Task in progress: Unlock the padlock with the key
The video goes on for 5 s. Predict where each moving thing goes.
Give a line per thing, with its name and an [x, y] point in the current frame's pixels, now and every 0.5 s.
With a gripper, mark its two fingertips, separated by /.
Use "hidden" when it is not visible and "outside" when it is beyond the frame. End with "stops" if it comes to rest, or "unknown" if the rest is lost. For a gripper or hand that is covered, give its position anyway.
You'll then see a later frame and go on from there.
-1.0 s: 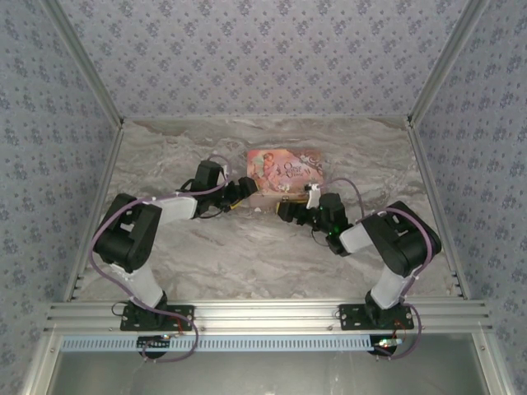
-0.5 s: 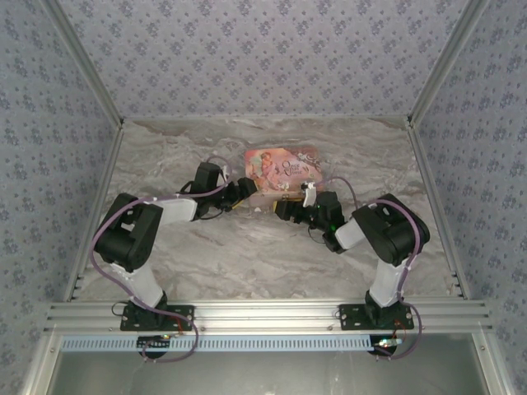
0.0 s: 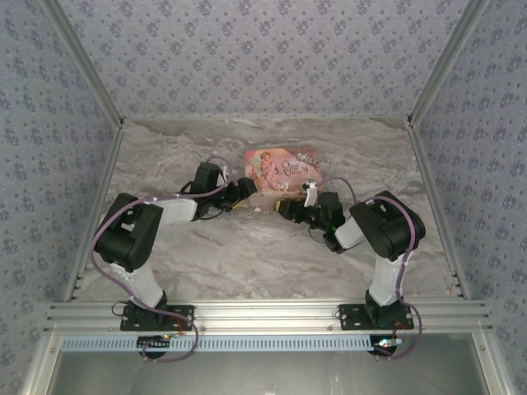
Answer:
pink illustrated box: [282, 177] [281, 177] [280, 176] [279, 176] [275, 176] [271, 176] [269, 176] [267, 175] stops
small blue padlock with key: [282, 207] [281, 208] [281, 208] [280, 208] [282, 207] [283, 207] [284, 204] [287, 198] [293, 193] [302, 200] [307, 217]
robot's left gripper: [243, 200]/[257, 190] [244, 200]/[257, 190] [244, 200]/[256, 190] [243, 201]/[256, 191] [245, 205]/[257, 195] [245, 209]/[258, 198] [244, 210]/[257, 200] [244, 210]/[257, 200] [242, 211]/[256, 199] [224, 196]/[242, 184] [214, 161]/[233, 165]
robot's right gripper: [277, 202]/[284, 202] [278, 203]/[282, 203] [280, 204]/[281, 204] [282, 203]/[282, 203] [287, 203]/[287, 203] [288, 201]/[288, 201] [288, 199]/[289, 199] [289, 195]/[289, 195] [298, 185]/[298, 185] [309, 187]/[309, 187] [309, 208]/[309, 208]

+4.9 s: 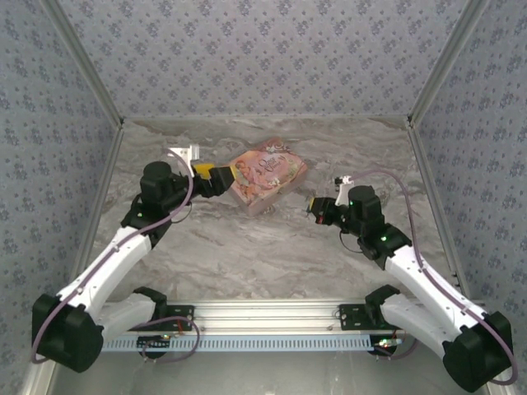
small blue padlock with key: [309, 211] [301, 244] [295, 257] [289, 257] [284, 258] stops
robot's left gripper: [214, 167]/[234, 168] [217, 157]/[235, 167] [216, 159]/[235, 169] [216, 159]/[234, 169] [197, 156]/[221, 163] [152, 175]/[182, 168] [139, 201]/[168, 190] [145, 201]/[174, 195] [153, 196]/[181, 195] [149, 187]/[177, 185] [149, 188]/[177, 186]
robot's right gripper: [311, 202]/[312, 202] [298, 242]/[298, 242] [290, 251]/[290, 251] [285, 252]/[288, 252] [299, 222]/[310, 222] [348, 192]/[378, 197] [376, 206]/[403, 219] [363, 197]/[390, 205] [354, 192]/[381, 194] [350, 187]/[378, 188] [350, 187]/[378, 188]

